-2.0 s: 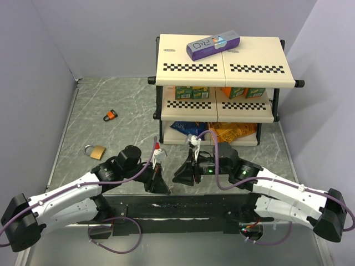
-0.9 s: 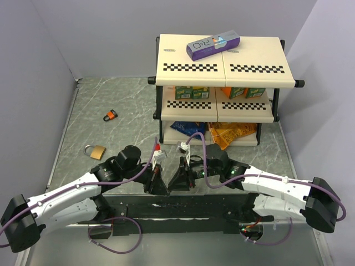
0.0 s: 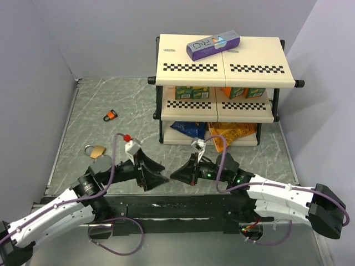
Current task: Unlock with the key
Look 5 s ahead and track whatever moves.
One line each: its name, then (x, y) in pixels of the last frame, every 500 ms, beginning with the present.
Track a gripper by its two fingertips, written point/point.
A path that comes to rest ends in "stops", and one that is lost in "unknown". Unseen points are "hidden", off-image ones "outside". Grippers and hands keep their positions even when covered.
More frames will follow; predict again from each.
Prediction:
small silver key: (169, 178) (170, 164) (172, 160) (173, 160) (172, 161) (172, 168) (172, 181) (171, 195) (171, 198) (171, 196) (176, 179)
robot's left gripper: (165, 167)/(169, 178) (167, 159)/(170, 163) (169, 156)/(170, 158) (170, 157)/(171, 158) (170, 157)/(170, 157) (172, 167)/(172, 167) (170, 190)/(170, 190) (170, 192)/(170, 192) (170, 192)/(170, 192) (170, 192)/(170, 192) (151, 159)/(164, 167)
robot's right gripper: (170, 176)/(170, 176) (174, 157)/(174, 157) (174, 154)/(174, 154) (173, 155)/(173, 155) (173, 155)/(173, 155) (174, 172)/(177, 163) (175, 192)/(175, 185) (171, 194)/(171, 190) (170, 196)/(170, 193) (170, 195)/(170, 195) (174, 175)/(174, 175)

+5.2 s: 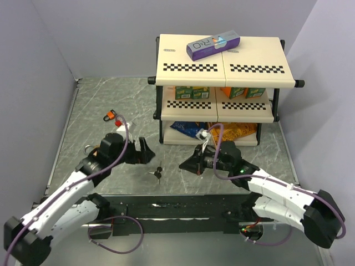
brass padlock: (95, 151) (95, 151) (95, 152) (97, 149) (102, 147) (103, 147) (104, 147) (112, 150) (120, 150) (122, 150) (124, 150)
small silver key: (180, 169) (183, 162) (186, 162) (186, 161) (186, 161) (186, 161) (186, 161) (184, 163) (160, 170) (138, 166) (134, 166)
robot's left gripper: (138, 152)/(154, 154) (95, 156)/(111, 144) (87, 163)/(101, 150) (91, 156)/(105, 145) (96, 146)/(111, 138) (94, 150)/(110, 143) (99, 149)/(112, 143) (107, 151)/(119, 145) (115, 151)/(126, 144) (116, 150)/(127, 143) (119, 152)/(129, 145)
robot's right gripper: (179, 166)/(179, 166) (185, 158)/(185, 158) (188, 160)/(188, 160) (188, 159)/(188, 159) (188, 159)/(188, 159) (188, 159)/(188, 159) (188, 159)/(188, 159) (187, 159)/(187, 159) (161, 169)/(161, 169) (139, 163)/(139, 163) (134, 164)/(134, 164)

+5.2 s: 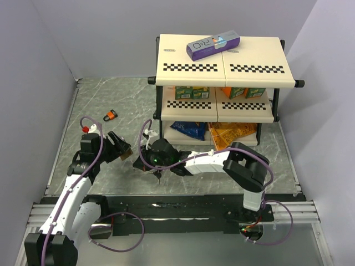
brass padlock: (124, 151) (125, 151) (125, 151) (125, 150) (127, 150) (128, 150) (129, 151) (130, 150) (131, 150) stops
small silver key: (133, 166) (133, 166) (132, 165) (133, 164) (133, 164) (135, 164) (136, 164) (136, 164) (138, 162) (139, 161) (141, 162)
robot's left gripper: (119, 151)/(129, 145) (119, 151)/(129, 145) (119, 152)/(130, 145) (119, 150)/(129, 144) (121, 150)/(131, 144) (123, 152)/(133, 146) (124, 152)/(133, 146) (124, 151)/(134, 145) (127, 152)/(136, 146) stops
robot's right gripper: (134, 165)/(134, 165) (134, 164)/(134, 164) (133, 163)/(133, 163) (134, 161)/(134, 161) (134, 162)/(134, 162) (137, 163)/(137, 163) (137, 162)/(137, 162) (137, 161)/(137, 161) (140, 162)/(140, 162) (141, 160)/(141, 160) (143, 160)/(143, 160)

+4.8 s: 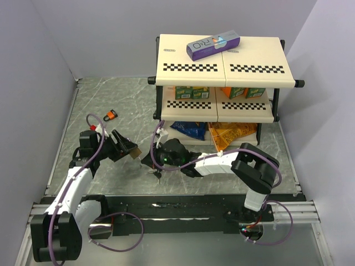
brass padlock: (133, 150) (134, 151) (134, 151) (134, 151) (135, 149) (136, 148) (138, 147) (138, 146) stops
small silver key: (140, 162) (143, 162) (141, 161) (140, 161) (141, 158) (141, 157) (142, 157) stops
robot's left gripper: (129, 152)/(136, 145) (130, 153)/(137, 146) (131, 153)/(137, 145) (131, 153)/(137, 145) (132, 152)/(139, 144) (132, 150)/(139, 143) (134, 149)/(141, 144) (135, 147)/(142, 143) stops
robot's right gripper: (142, 160)/(142, 160) (144, 159)/(144, 159) (143, 159)/(143, 159) (142, 157)/(142, 157) (142, 156)/(142, 156) (142, 154)/(142, 154) (143, 155)/(143, 155) (144, 154)/(144, 154) (143, 153)/(143, 153) (144, 153)/(146, 152) (151, 163)/(158, 158)

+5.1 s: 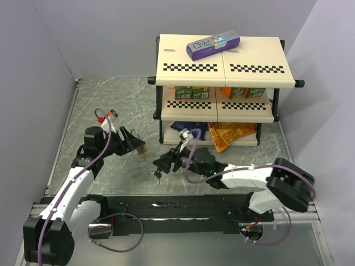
brass padlock: (140, 146) (150, 155) (157, 168) (157, 172) (157, 172) (157, 172) (156, 170) (156, 166) (155, 162) (153, 156) (146, 153)
small silver key: (144, 157) (152, 167) (156, 183) (155, 185) (154, 186) (154, 186) (153, 183) (151, 178) (150, 173) (149, 168) (143, 164)
robot's left gripper: (136, 146)/(144, 142) (149, 151)/(153, 155) (158, 163)/(158, 170) (159, 165)/(158, 173) (159, 166)/(158, 173) (159, 166)/(158, 173) (159, 166)/(158, 173) (157, 160)/(160, 167) (154, 156)/(160, 161) (151, 150)/(160, 155) (142, 148)/(154, 151)
robot's right gripper: (153, 161)/(160, 155) (159, 156)/(162, 142) (156, 158)/(155, 140) (158, 166)/(154, 151) (159, 165)/(157, 152) (159, 164)/(158, 152) (158, 156)/(158, 152) (159, 147)/(159, 146) (157, 142)/(158, 142) (155, 137)/(156, 137) (153, 133)/(153, 133)

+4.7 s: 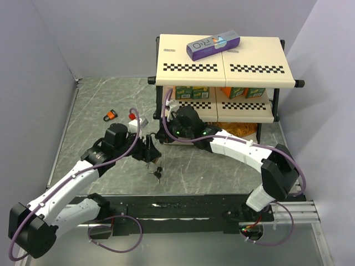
brass padlock: (153, 154) (143, 152) (133, 151) (115, 149) (101, 144) (93, 137) (85, 131) (82, 130) (81, 130) hidden (78, 131)
small silver key: (148, 166) (140, 163) (132, 159) (115, 157) (101, 153) (93, 145) (85, 138) (83, 138) (82, 138) hidden hidden
robot's left gripper: (149, 149)/(160, 153) (139, 150)/(152, 153) (130, 154)/(144, 155) (109, 146)/(123, 146) (89, 149)/(103, 147) (84, 138)/(97, 137) (76, 131)/(90, 130) (73, 130)/(86, 129) (69, 130)/(86, 128) (67, 125)/(86, 121) (107, 115)/(127, 114)
robot's right gripper: (155, 136)/(156, 136) (152, 133)/(152, 133) (156, 138)/(161, 137) (167, 141)/(175, 138) (177, 142)/(185, 137) (184, 144)/(192, 138) (189, 142)/(198, 135) (188, 143)/(198, 136) (188, 143)/(198, 136) (185, 143)/(197, 136) (179, 156)/(191, 150)

